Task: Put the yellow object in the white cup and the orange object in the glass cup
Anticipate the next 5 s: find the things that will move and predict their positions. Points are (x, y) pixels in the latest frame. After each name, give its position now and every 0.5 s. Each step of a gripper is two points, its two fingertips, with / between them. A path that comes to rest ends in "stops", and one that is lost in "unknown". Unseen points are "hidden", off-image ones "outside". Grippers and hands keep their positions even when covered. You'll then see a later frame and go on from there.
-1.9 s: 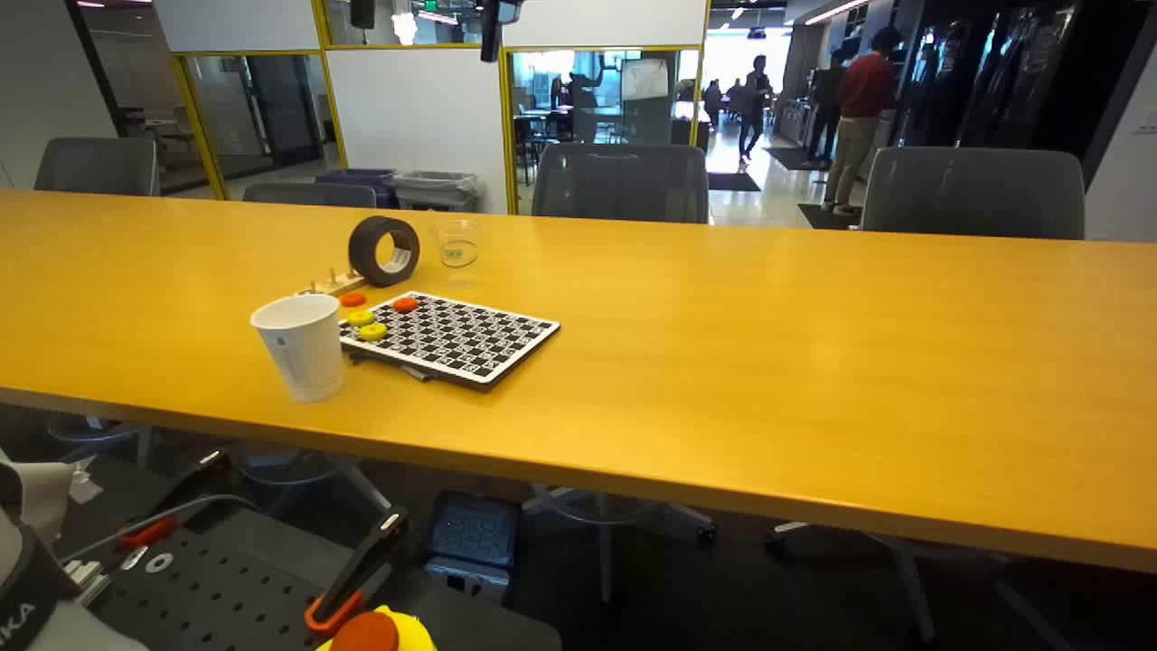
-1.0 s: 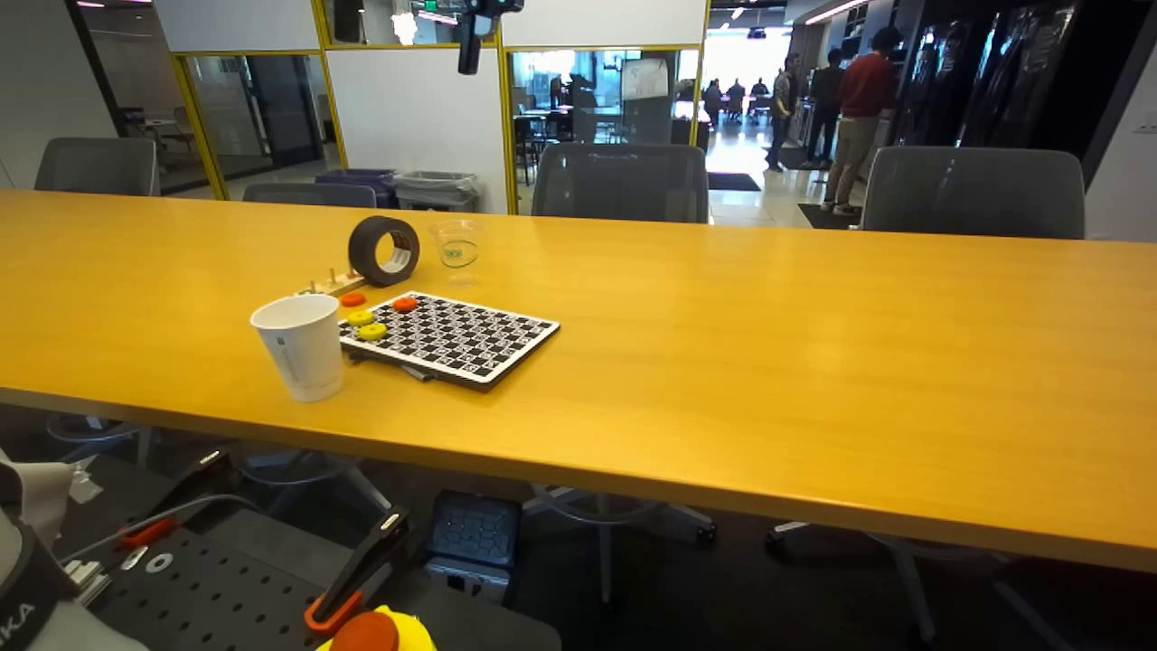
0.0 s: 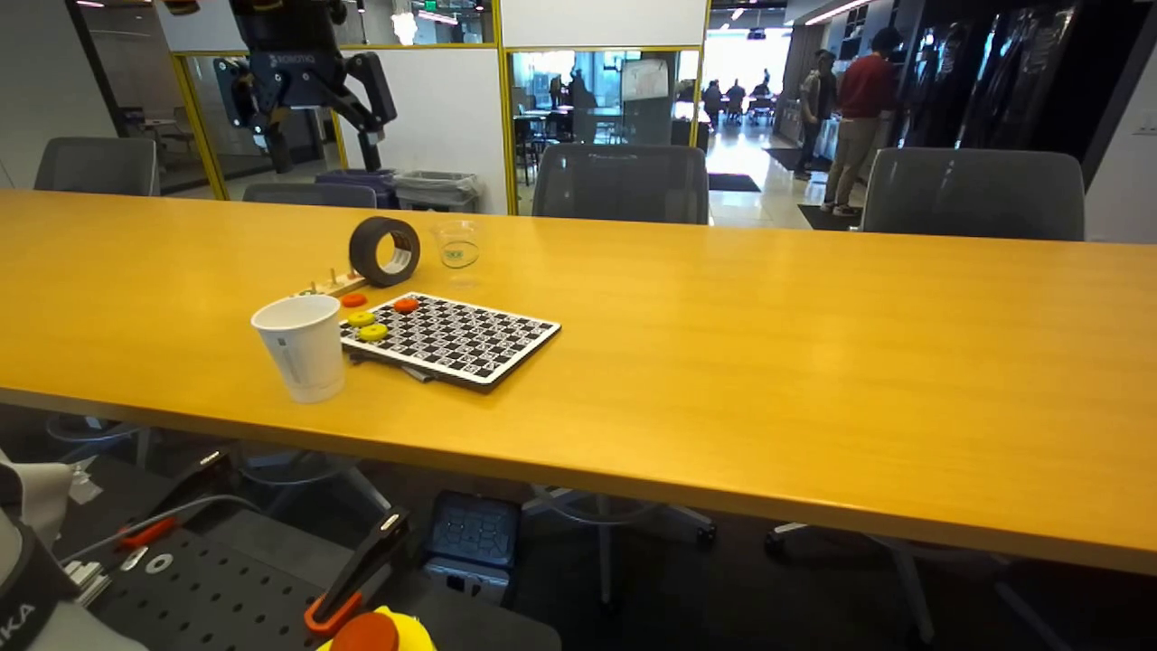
yellow disc: (372, 333) (372, 333) (372, 333) (372, 333) (372, 333) (374, 333) (375, 333) (372, 328) (353, 305) (334, 282) (312, 271)
gripper: (374, 170)/(292, 173) (373, 214)/(298, 221) (375, 251)/(304, 259) (381, 282)/(314, 288) (387, 307)/(321, 312) (400, 324)/(335, 329) (411, 328)/(348, 332) (405, 331)/(367, 334) (401, 331)/(373, 333) (366, 301)/(337, 300) (317, 252)/(283, 252)

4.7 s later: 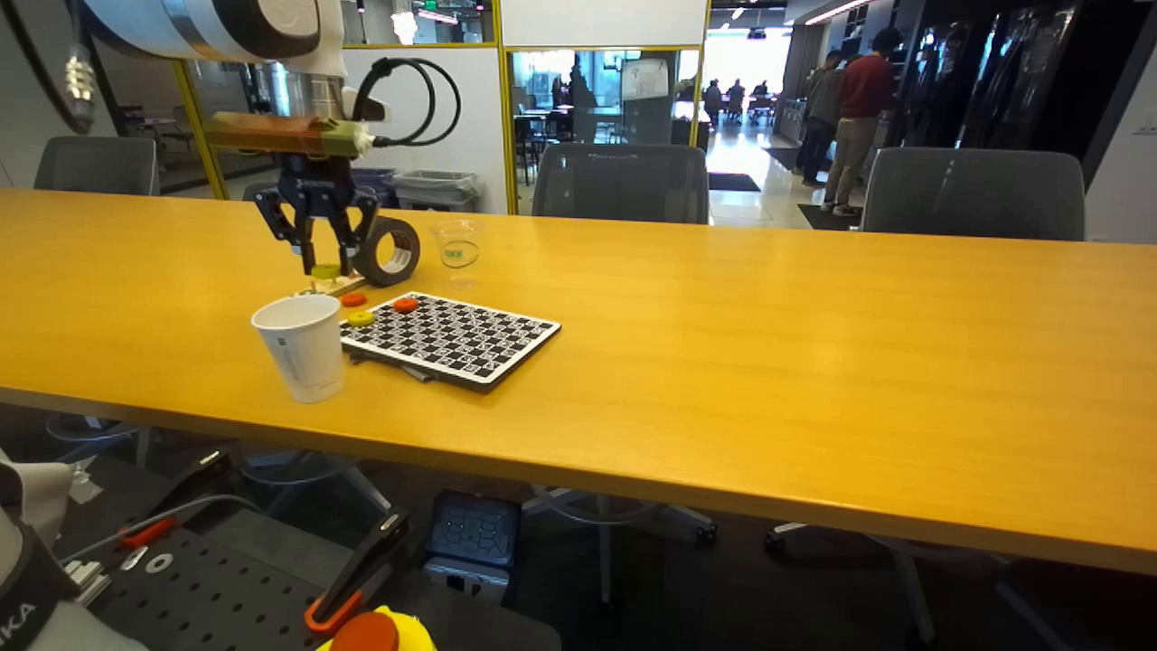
yellow disc: (325, 271) (301, 270) (277, 269) (277, 293) hidden hidden hidden hidden hidden hidden hidden
gripper: (345, 272)/(313, 272) (300, 253)/(265, 252) (302, 272)/(266, 270) (301, 293)/(263, 289) (322, 278)/(244, 269) (329, 245)/(255, 240) (351, 271)/(285, 270) (362, 304)/(297, 305) (369, 315)/(307, 318) (377, 317)/(316, 320) (380, 320)/(332, 322)

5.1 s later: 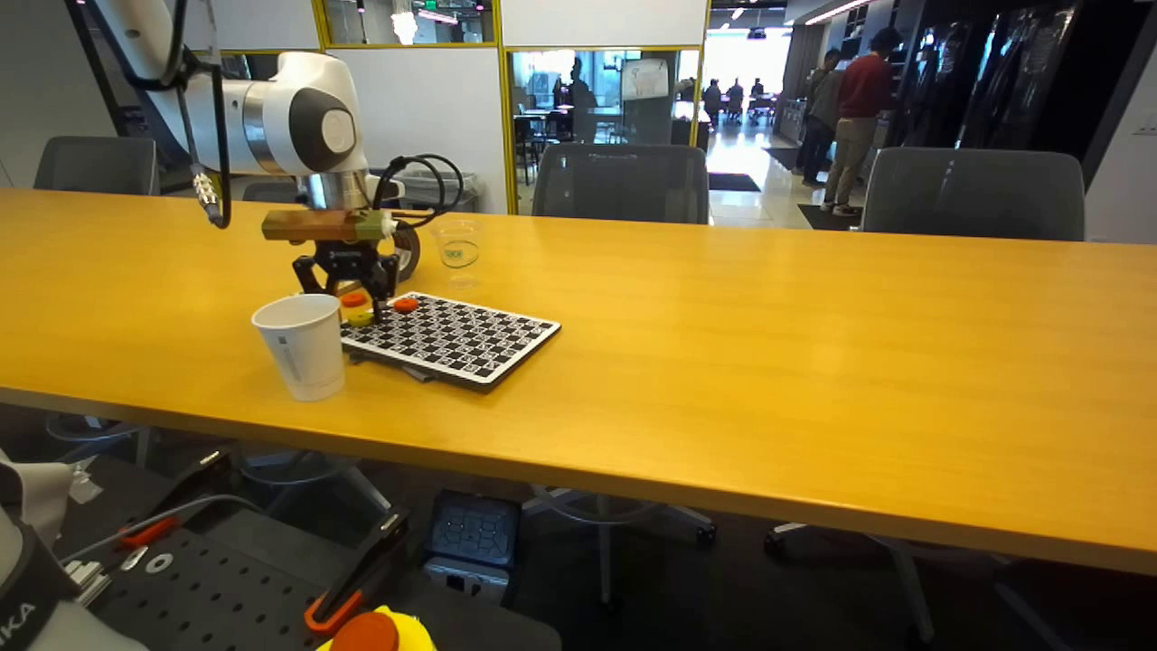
yellow disc: (362, 318) (359, 317) (342, 298) (323, 292) (304, 285) (291, 280) hidden hidden hidden hidden hidden
gripper: (378, 321)/(339, 323) (375, 320)/(349, 321) (357, 300)/(328, 300) (333, 266)/(301, 266) (314, 273)/(280, 273) (317, 285)/(280, 284) (331, 275)/(252, 273) (296, 260)/(211, 268) (271, 260)/(193, 278) (276, 276)/(215, 296) (308, 297)/(257, 315)

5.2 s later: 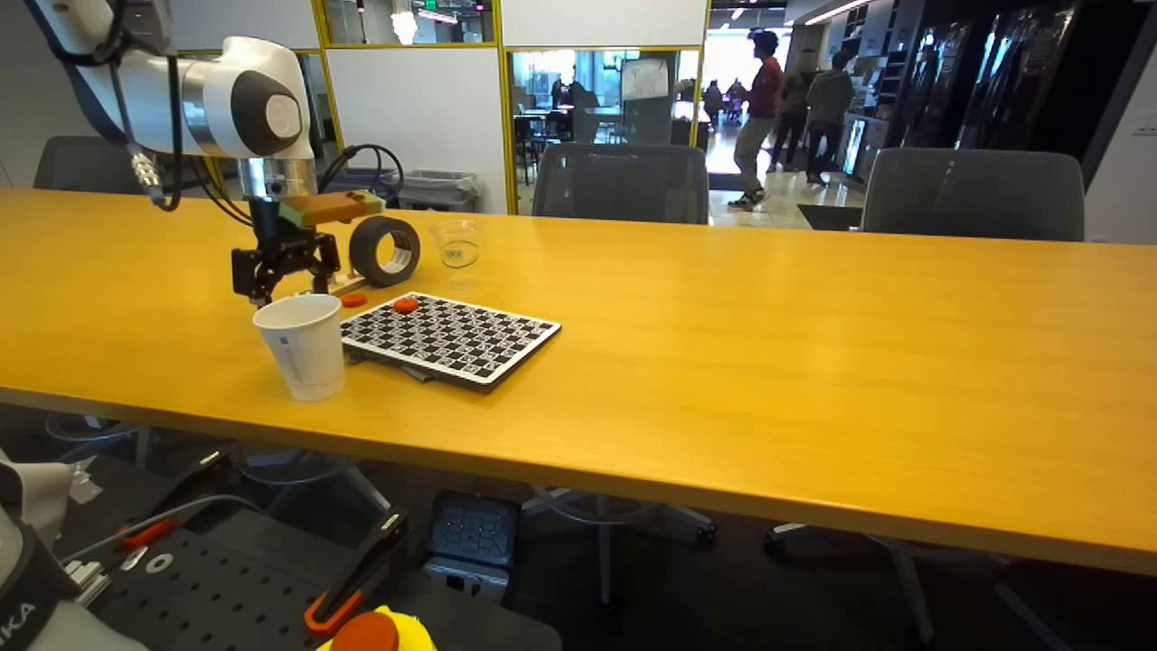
orange disc: hidden hidden hidden hidden hidden (343, 301) (365, 226) (411, 202) (441, 209) (457, 229) (460, 282)
gripper: (321, 301)/(271, 319) (339, 308)/(292, 328) (346, 314)/(300, 333) (347, 318)/(309, 334) (345, 319)/(326, 328) (352, 298)/(333, 307) (375, 223)/(356, 231) (418, 199)/(401, 207) (449, 206)/(435, 213) (467, 212)/(447, 221) (467, 196)/(433, 210)

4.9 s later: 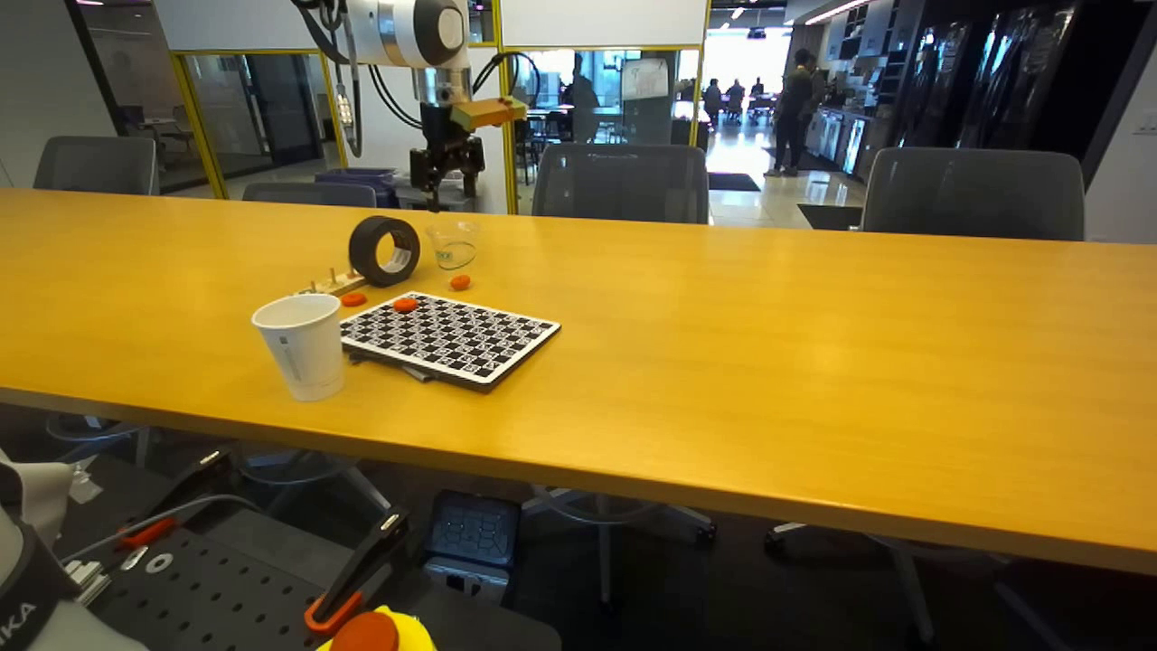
orange disc: (405, 306) (405, 306) (405, 306) (405, 306) (405, 306) (405, 306) (405, 306) (411, 305) (418, 300) (419, 271) (416, 223)
gripper: (469, 199)/(436, 212) (437, 193)/(400, 206) (406, 218)/(358, 229) (395, 250)/(336, 259) (404, 283)/(344, 289) (421, 300)/(364, 302) (435, 302)/(380, 303) (434, 305)/(402, 306) (432, 304)/(408, 304) (432, 272)/(408, 273) (429, 220)/(404, 222)

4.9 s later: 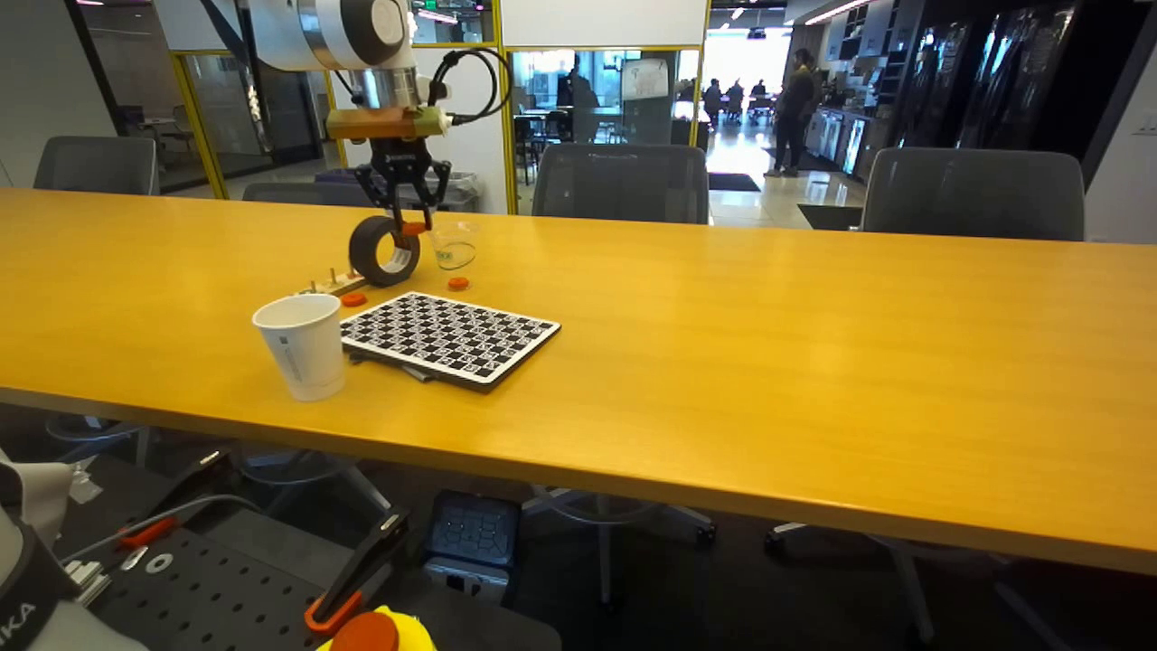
orange disc: (414, 228) (422, 209) (441, 221) (456, 260) (456, 275) stops
gripper: (429, 229)/(404, 231) (436, 209)/(412, 211) (453, 220)/(430, 223) (473, 223)/(441, 227) (464, 211)/(412, 215) (401, 215)/(342, 216) (346, 250)/(282, 254) (344, 271)/(283, 281) (364, 282)/(308, 294) (382, 286)/(330, 298) (390, 288)/(338, 300)

